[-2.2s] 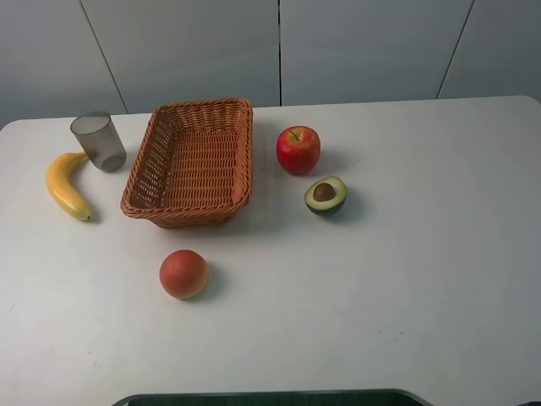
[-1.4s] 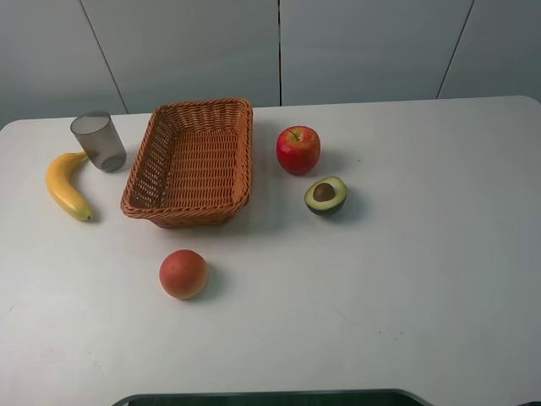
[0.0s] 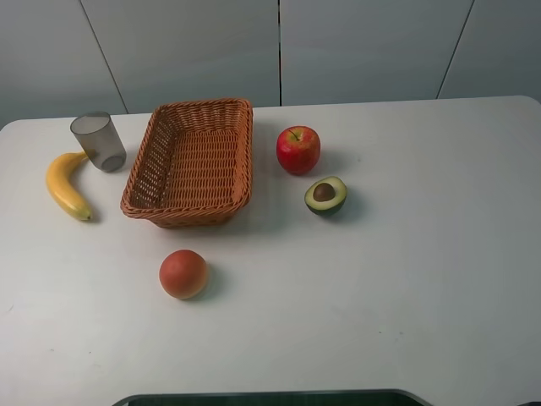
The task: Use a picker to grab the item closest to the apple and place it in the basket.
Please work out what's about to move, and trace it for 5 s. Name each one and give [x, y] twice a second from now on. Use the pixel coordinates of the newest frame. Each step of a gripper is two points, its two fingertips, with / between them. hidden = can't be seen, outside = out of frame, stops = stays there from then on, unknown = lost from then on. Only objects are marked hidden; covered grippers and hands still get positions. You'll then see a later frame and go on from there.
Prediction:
halved avocado: [325, 195] [325, 195] [325, 195] [325, 195] [325, 195] [325, 195] [325, 195] [330, 196] [330, 196] [326, 181] [321, 162]
black robot gripper: outside [469, 178]/[516, 179] [354, 162]/[430, 162] [303, 176]/[369, 175] [298, 183]/[360, 188] [297, 191]/[357, 196] [298, 202]/[357, 207] [309, 203]/[349, 206] [309, 203]/[348, 206] [302, 192]/[345, 187] [292, 178]/[341, 162]

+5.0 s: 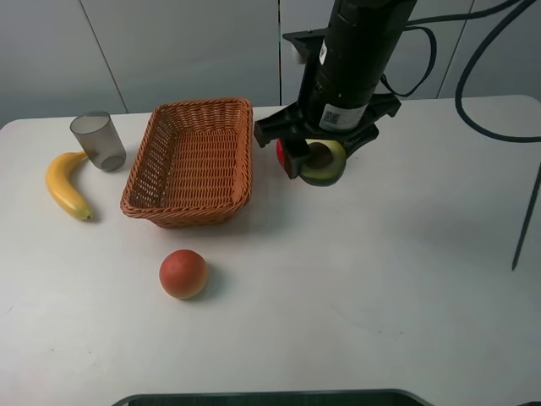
halved avocado: [321, 162] [227, 130] [183, 121] [188, 129] [192, 151] [198, 157] stops
black robot gripper: [292, 178]/[341, 162] [202, 149]/[247, 127] [161, 134]/[202, 114] [169, 141]/[206, 123] [174, 161]/[208, 145] [180, 167]/[215, 152] [171, 164]/[219, 143] [181, 140]/[238, 113] [230, 117]/[291, 90] [361, 117]/[434, 105] outside

